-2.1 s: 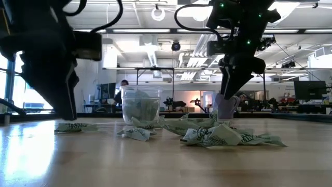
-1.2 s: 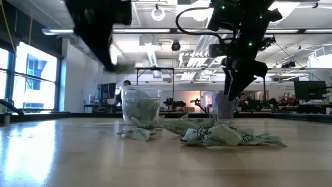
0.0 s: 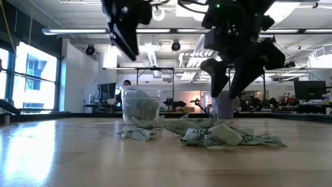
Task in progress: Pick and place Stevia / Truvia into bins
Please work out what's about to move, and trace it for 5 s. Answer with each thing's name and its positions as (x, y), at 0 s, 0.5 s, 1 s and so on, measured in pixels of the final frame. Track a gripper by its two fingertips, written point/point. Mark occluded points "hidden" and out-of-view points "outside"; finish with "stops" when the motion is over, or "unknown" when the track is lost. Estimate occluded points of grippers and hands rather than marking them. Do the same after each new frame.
green sweetener packet: (220, 123) (220, 123) (219, 122) (170, 84) (142, 97) (139, 97) (138, 97) (137, 97) hidden hidden (135, 99)
green sweetener packet: (147, 124) (147, 124) (147, 124) (147, 124) (147, 124) (147, 124) (147, 124) (147, 124) (146, 122) (151, 104) (158, 85)
robot's left gripper: (135, 61)/(138, 56) (101, 52)/(104, 49) (91, 56)/(94, 53) (68, 77)/(73, 72) (74, 87)/(80, 79) (78, 86)/(82, 79) (108, 94)/(103, 91) (150, 103)/(147, 102) (147, 124)/(144, 126) (150, 112)/(150, 112) (158, 72)/(158, 72)
robot's right gripper: (229, 99)/(213, 99) (221, 129)/(206, 125) (215, 125)/(215, 125) (154, 70)/(154, 71) (139, 104)/(139, 105) (139, 82)/(138, 84) (199, 76)/(195, 78) (238, 80)/(236, 79) (243, 85)/(241, 83) (237, 83)/(236, 81) (235, 83)/(234, 81)

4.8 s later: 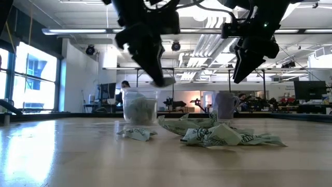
green sweetener packet: (163, 82) (151, 88) (139, 95) (134, 97) stops
green sweetener packet: (213, 117) (213, 117) (213, 117) (213, 117) (213, 118) (194, 113) (164, 105) (133, 96) stops
robot's left gripper: (163, 85)/(163, 85) (143, 68)/(143, 68) (133, 91)/(134, 90) (116, 54)/(119, 51) (102, 57)/(104, 55) (98, 58)/(100, 57) (85, 55)/(87, 54) (66, 64)/(70, 61) (68, 64)/(71, 62) stops
robot's right gripper: (236, 83)/(234, 81) (233, 82)/(232, 80) (232, 89)/(228, 90) (219, 105)/(213, 107) (217, 116)/(214, 120) (208, 115)/(208, 116) (157, 66)/(157, 66) (132, 87)/(134, 88) (160, 86)/(160, 88) (207, 114)/(202, 115) (212, 130)/(210, 129)

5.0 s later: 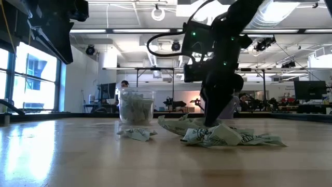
green sweetener packet: (206, 124) (189, 96) (140, 82) (138, 96) stops
green sweetener packet: (180, 121) (180, 121) (180, 121) (180, 121) (180, 121) (180, 121) (179, 122) (176, 123) (170, 110) (150, 74) (132, 87)
robot's right gripper: (212, 130)/(210, 129) (190, 101)/(190, 101) (140, 82)/(141, 82) (150, 78)/(151, 80) (195, 109)/(187, 110) (180, 108)/(173, 107) (181, 117)/(173, 116) (175, 124)/(170, 123) (174, 125)/(173, 125) (150, 71)/(150, 71) (138, 99)/(138, 99)

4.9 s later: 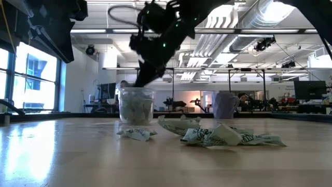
green sweetener packet: (132, 85) (134, 94) (136, 94) stops
green sweetener packet: (190, 121) (190, 121) (190, 121) (190, 121) (190, 121) (189, 120) (185, 116) (154, 100) (137, 93) stops
robot's right gripper: (134, 88)/(134, 88) (132, 90)/(133, 90) (157, 82)/(155, 84) (210, 109)/(204, 110) (202, 118)/(194, 116) (198, 126)/(188, 122) (189, 121)/(189, 121) (140, 73)/(140, 73) (144, 80)/(145, 81) (199, 95)/(189, 98) (197, 117)/(183, 114)

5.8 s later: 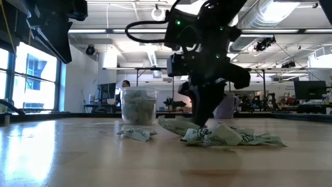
green sweetener packet: (190, 123) (163, 101) (139, 88) (140, 94) stops
green sweetener packet: (178, 126) (178, 126) (178, 126) (178, 126) (178, 126) (178, 126) (175, 112) (163, 78) (142, 73) (139, 92) (139, 93)
robot's left gripper: (68, 63)/(71, 61) (70, 62)/(73, 61) (70, 62)/(73, 61) (70, 62)/(73, 61) (70, 62)/(72, 61) (68, 63)/(67, 62) (61, 64)/(59, 65) (59, 64)/(57, 65) (59, 62)/(60, 62) stops
robot's right gripper: (198, 128)/(197, 128) (140, 63)/(140, 63) (141, 93)/(141, 93) (148, 71)/(148, 73) (201, 102)/(192, 106) (178, 107)/(174, 112) (175, 131)/(176, 130) (155, 80)/(156, 80) (131, 78)/(131, 78) (132, 87)/(134, 87) (155, 68)/(154, 71)

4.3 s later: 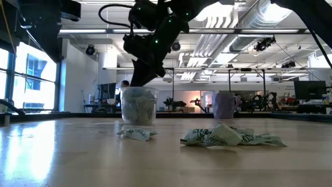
green sweetener packet: (137, 134) (137, 134) (137, 134) (137, 134) (137, 134) (137, 134) (137, 134) (137, 134) (137, 134) (141, 127) (151, 100)
robot's left gripper: (58, 63)/(59, 62) (59, 62)/(61, 62) (61, 62)/(63, 61) (63, 61)/(63, 61) (66, 60)/(65, 61) (76, 61)/(73, 60) (121, 65)/(117, 60) (159, 86)/(153, 83) (154, 114)/(135, 116) (143, 140)/(137, 142) (151, 89)/(151, 89)
robot's right gripper: (131, 89)/(132, 90) (134, 68)/(136, 70) (185, 74)/(178, 79) (187, 83)/(179, 91) (138, 95)/(143, 100) (159, 101)/(167, 108) (249, 70)/(243, 72) (280, 80)/(271, 79) (277, 79)/(267, 77) (277, 79)/(268, 77) (276, 64)/(269, 63)

